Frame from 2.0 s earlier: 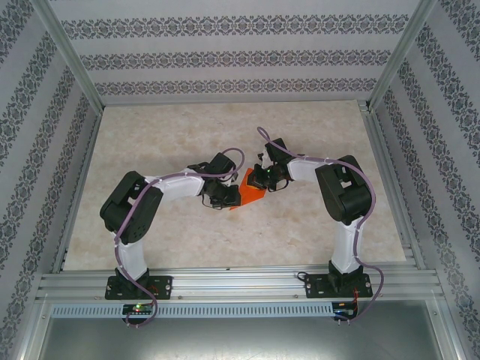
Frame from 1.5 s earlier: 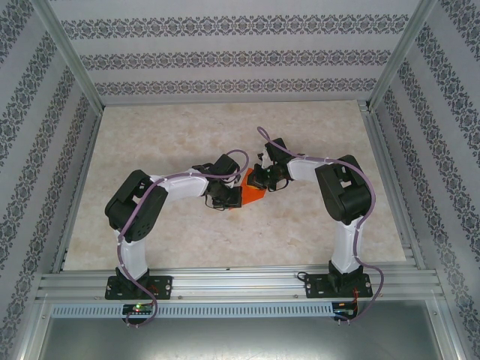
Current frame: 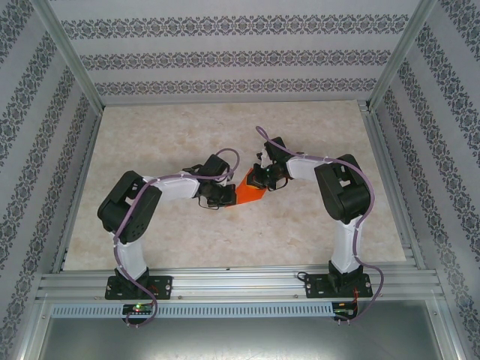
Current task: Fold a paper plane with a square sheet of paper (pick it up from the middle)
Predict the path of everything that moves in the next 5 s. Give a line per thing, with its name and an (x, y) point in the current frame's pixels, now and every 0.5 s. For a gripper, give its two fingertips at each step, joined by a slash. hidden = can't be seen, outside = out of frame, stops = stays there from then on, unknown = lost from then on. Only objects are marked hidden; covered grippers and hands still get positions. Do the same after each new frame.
robot's left gripper: (234, 203)/(234, 203) (230, 199)/(231, 199) (238, 198)/(238, 198) (239, 195)/(239, 195) (236, 197)/(236, 197) (236, 197)/(236, 197) (231, 202)/(231, 202) (224, 208)/(225, 208) (226, 188)/(235, 186) (215, 185)/(235, 180) (209, 185)/(229, 177)
robot's right gripper: (249, 186)/(249, 186) (249, 186)/(249, 186) (249, 185)/(249, 185) (248, 186)/(248, 186) (248, 185)/(248, 185) (245, 189)/(245, 189) (246, 189)/(246, 189) (247, 188)/(247, 188) (254, 174)/(260, 178) (256, 179)/(261, 184) (246, 177)/(249, 180)

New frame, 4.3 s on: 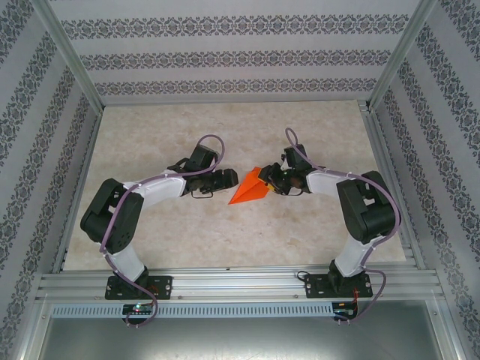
orange folded paper: (251, 187) (248, 187) (250, 170) (246, 150) (243, 151) (241, 155) hidden hidden hidden (214, 177) (214, 178)
robot's left gripper: (218, 186)/(235, 181) (211, 183)/(233, 177) (208, 189)/(227, 178) (228, 176)/(237, 162) (236, 164)/(237, 158) (237, 163)/(237, 162) (216, 159)/(217, 158) (203, 178)/(204, 178) (215, 184)/(235, 188) (187, 189)/(200, 184) (188, 186)/(200, 180)
robot's right gripper: (260, 178)/(266, 184) (248, 176)/(253, 181) (248, 174)/(248, 174) (243, 144)/(243, 144) (241, 145)/(241, 146) (241, 149)/(242, 153) (256, 152)/(263, 160) (267, 160)/(278, 168) (271, 165)/(282, 173) (223, 185)/(226, 186) (213, 195)/(216, 195)

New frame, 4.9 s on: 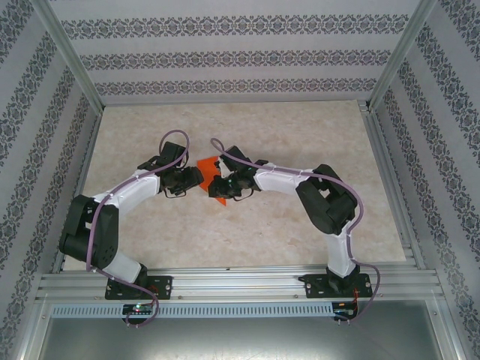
orange folded paper: (214, 178) (217, 178) (219, 179) (221, 180) (223, 180) (225, 181) (229, 182) stops
robot's left gripper: (188, 186)/(200, 180) (192, 186)/(203, 180) (212, 183)/(215, 181) (221, 189)/(222, 188) (220, 191)/(221, 190) (221, 192)/(222, 191) (225, 193)/(225, 192) (225, 192)/(225, 192) (225, 192)/(226, 191) (219, 191)/(227, 185) (219, 193)/(227, 187)
robot's right gripper: (211, 195)/(213, 195) (224, 192)/(227, 192) (226, 195)/(229, 195) (231, 193)/(233, 193) (229, 201)/(230, 201) (232, 205)/(233, 204) (239, 205)/(240, 205) (241, 208)/(242, 208) (240, 191)/(242, 191) stops

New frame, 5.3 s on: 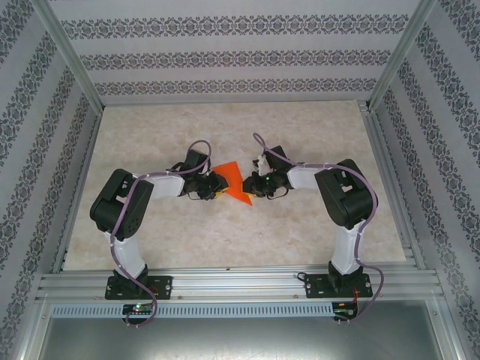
orange folded paper: (231, 181) (233, 180) (234, 178) stops
robot's left gripper: (224, 191)/(228, 188) (228, 187)/(229, 186) (230, 183)/(231, 183) (230, 183)/(231, 183) (219, 177)/(223, 171) (226, 179)/(230, 174) (234, 178)/(237, 175) (236, 175)/(238, 173) stops
robot's right gripper: (243, 191)/(245, 192) (239, 183)/(250, 181) (235, 194)/(245, 186) (237, 192)/(241, 188) (239, 190)/(239, 190) (241, 183)/(241, 183) (240, 184)/(240, 184) (239, 186)/(241, 186) (241, 184)/(248, 183) (240, 186)/(247, 182) (239, 185)/(244, 183)

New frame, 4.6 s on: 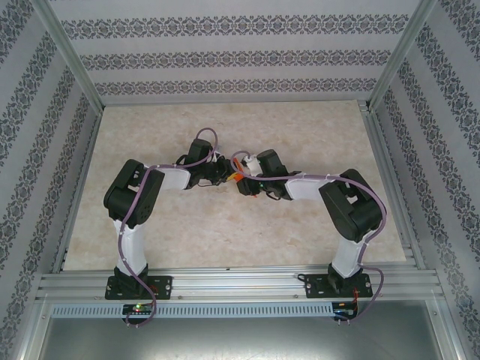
orange folded paper: (239, 174) (237, 177) (234, 180) stops
robot's left gripper: (237, 173)/(239, 171) (238, 172)/(240, 170) (233, 175)/(235, 172) (229, 184)/(231, 182) (230, 184)/(232, 182) (231, 185)/(233, 184) (231, 188)/(233, 186) (231, 188)/(232, 187) (231, 188)/(233, 187) (234, 187)/(236, 184) (238, 187)/(240, 186)
robot's right gripper: (239, 185)/(246, 181) (240, 185)/(242, 183) (239, 188)/(239, 188) (236, 193)/(236, 193) (236, 194)/(236, 194) (236, 193)/(236, 193) (236, 193)/(236, 193) (237, 196)/(240, 197) (241, 200)/(241, 200) stops

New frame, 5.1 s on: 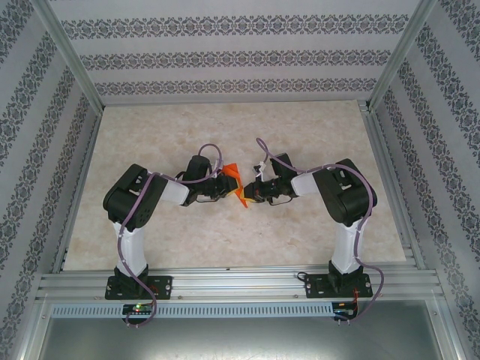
robot's left gripper: (238, 188)/(240, 186) (238, 189)/(240, 188) (238, 189)/(240, 188) (237, 189)/(239, 188) (237, 189)/(239, 189) (237, 189)/(239, 189) (238, 189)/(239, 188) (237, 184)/(240, 183) (230, 176)/(234, 175) (228, 173)/(231, 173) (217, 164)/(220, 163)
robot's right gripper: (242, 197)/(242, 197) (244, 195)/(246, 196) (239, 197)/(239, 197) (242, 200)/(242, 200) (243, 202)/(243, 202) (253, 214)/(253, 214) (243, 200)/(243, 200) stops

